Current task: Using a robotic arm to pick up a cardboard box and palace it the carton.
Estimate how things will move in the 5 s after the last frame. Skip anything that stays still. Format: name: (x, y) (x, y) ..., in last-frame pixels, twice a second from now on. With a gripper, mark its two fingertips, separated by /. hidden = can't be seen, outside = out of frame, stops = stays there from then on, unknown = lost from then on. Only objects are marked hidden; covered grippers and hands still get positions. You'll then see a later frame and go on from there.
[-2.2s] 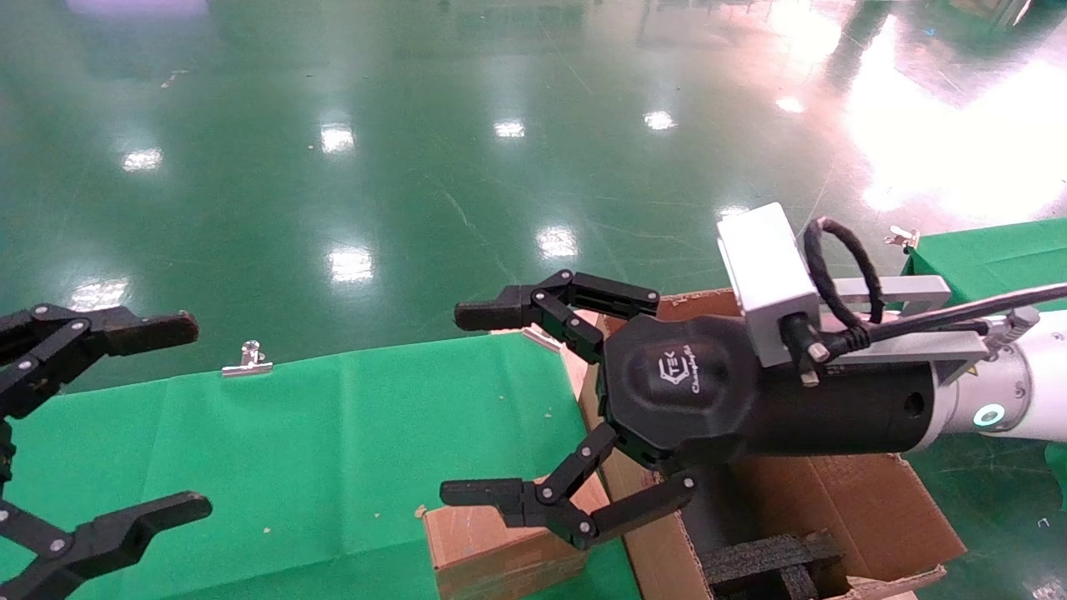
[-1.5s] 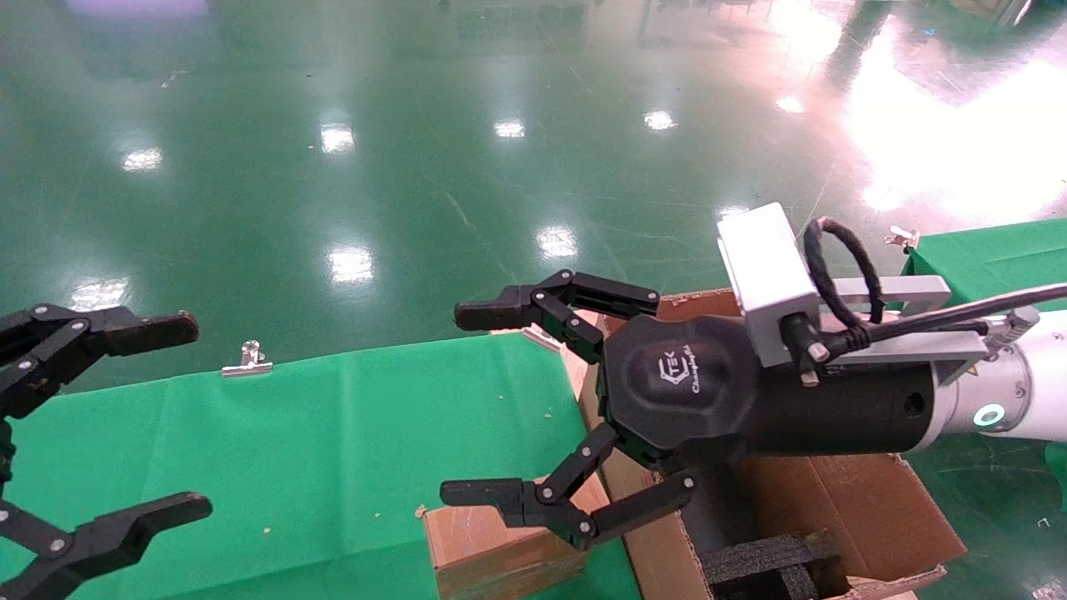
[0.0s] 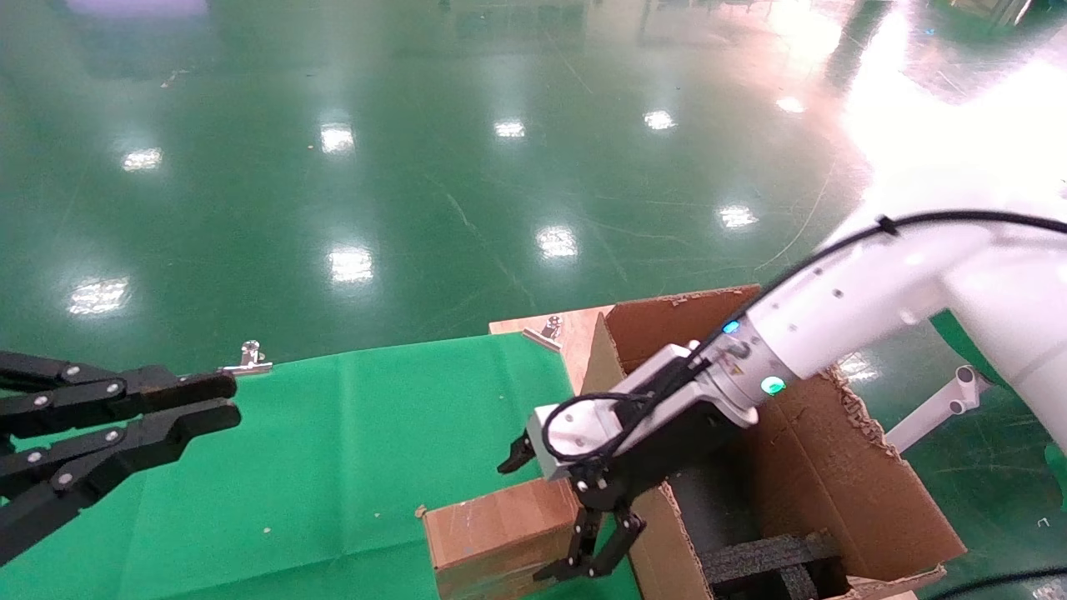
small brown cardboard box: (512, 540) (511, 537) (511, 534) (512, 507) (513, 430) (513, 353) (576, 337) (681, 362) (785, 387) (826, 400) (825, 405)
robot's left gripper: (101, 456)/(98, 415) (102, 439)/(102, 430) (102, 443)/(101, 425) (96, 471)/(92, 402) (75, 513)/(69, 377) (57, 537)/(52, 366) stops
robot's right gripper: (535, 567)/(508, 481) (536, 548)/(502, 474) (526, 533)/(492, 463) (522, 536)/(496, 481) (512, 520)/(498, 491) (515, 389)/(506, 368) (634, 290)/(628, 269) (802, 341)/(799, 321) (837, 371)/(838, 355) (822, 372)/(828, 362) (820, 376)/(827, 367)

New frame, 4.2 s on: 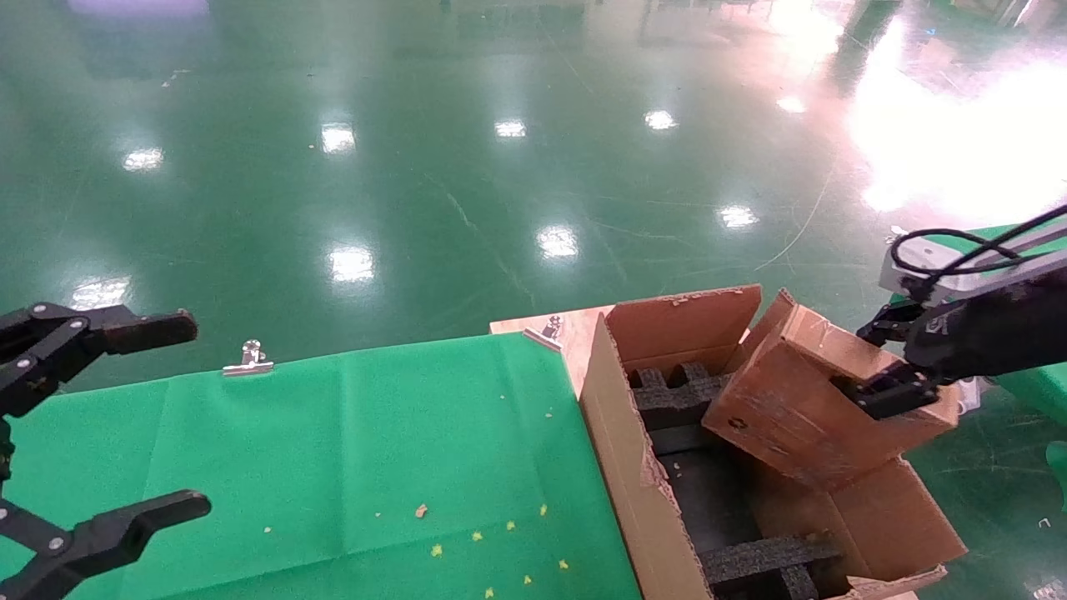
small brown cardboard box: (827, 397) (826, 402) (825, 407) (824, 412) (818, 421) (813, 435) (802, 450) (794, 459) (785, 466) (774, 474) (762, 480)
robot's right gripper: (829, 367)/(832, 354) (820, 376)/(826, 367) (821, 375)/(829, 368) (828, 384)/(838, 380) (821, 392)/(832, 389) (812, 414)/(822, 411) (797, 432)/(807, 429) (788, 440)/(797, 437) (783, 448)/(792, 445) (781, 448)/(796, 443) (768, 417)/(799, 405)

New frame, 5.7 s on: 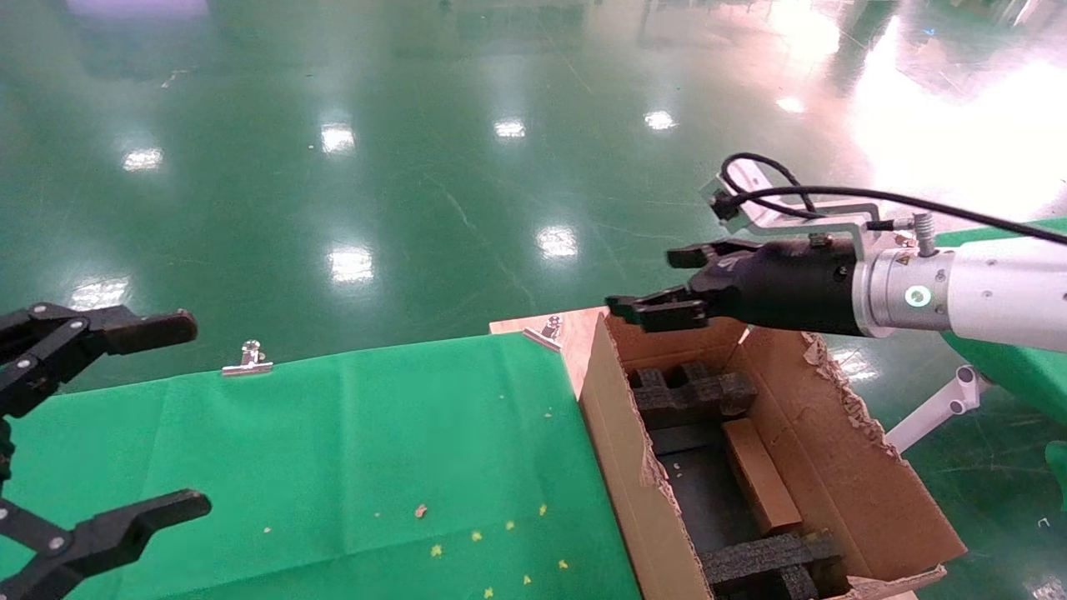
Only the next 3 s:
robot's right gripper: (652, 301)/(697, 271) (612, 304)/(657, 269) (544, 334)/(583, 286) (476, 375)/(508, 305) (442, 420)/(464, 319) (458, 471)/(466, 330) (461, 476)/(468, 331)

